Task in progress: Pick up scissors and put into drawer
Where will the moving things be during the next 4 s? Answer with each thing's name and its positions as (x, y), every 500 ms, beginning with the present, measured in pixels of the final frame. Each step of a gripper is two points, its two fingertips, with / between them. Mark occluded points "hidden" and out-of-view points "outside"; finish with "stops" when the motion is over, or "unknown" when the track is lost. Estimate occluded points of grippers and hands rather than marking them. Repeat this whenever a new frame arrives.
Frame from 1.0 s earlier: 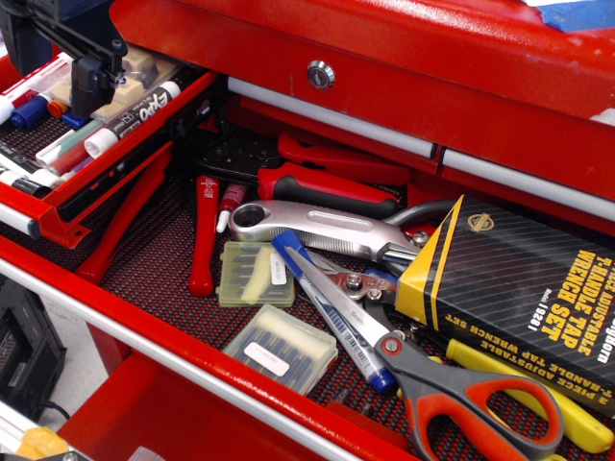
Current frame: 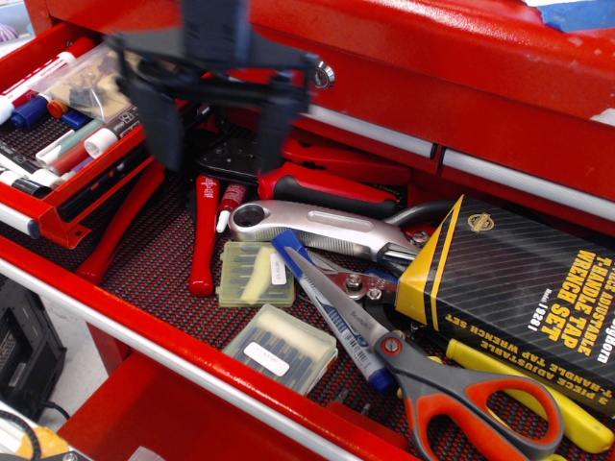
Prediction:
red and gray scissors: (438, 378) (438, 378) (438, 378) (437, 379) (436, 381) (423, 368) (402, 344) (337, 287) (250, 194)
black robot gripper: (170, 170)/(268, 169) (313, 285)/(404, 262) (342, 348)/(435, 308) (341, 376)/(425, 339) (337, 395)/(417, 353) (350, 361)/(402, 333) (339, 323)/(383, 303) (284, 255)/(326, 238) (198, 158)/(243, 151)

